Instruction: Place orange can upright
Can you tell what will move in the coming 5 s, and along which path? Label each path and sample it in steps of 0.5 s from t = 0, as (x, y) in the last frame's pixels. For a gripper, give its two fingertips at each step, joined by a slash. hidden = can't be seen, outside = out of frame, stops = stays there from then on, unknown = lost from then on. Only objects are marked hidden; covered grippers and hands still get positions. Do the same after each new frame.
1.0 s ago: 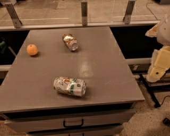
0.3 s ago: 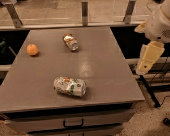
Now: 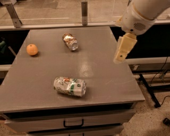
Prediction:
orange can: (70, 42) (70, 42) (70, 42) (70, 42) (70, 42) (71, 40) (73, 36) (76, 28) (80, 23) (84, 26) (83, 31)
robot gripper: (117, 62)/(116, 24) (87, 51)/(95, 19) (65, 44)/(80, 19) (59, 44)/(78, 26) (57, 46)/(79, 33) (62, 45)/(76, 36) (66, 37)/(77, 32) (68, 29)/(77, 24) (74, 24)/(79, 18) (77, 27)/(81, 20) (77, 32)/(80, 24)

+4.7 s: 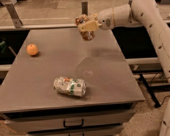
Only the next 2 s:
orange can: (85, 28) (81, 32) (80, 37) (80, 43) (80, 48)
robot gripper: (79, 28)/(82, 21) (76, 34)/(79, 25) (76, 40)/(79, 31) (77, 47)/(80, 36) (78, 54)/(81, 42)

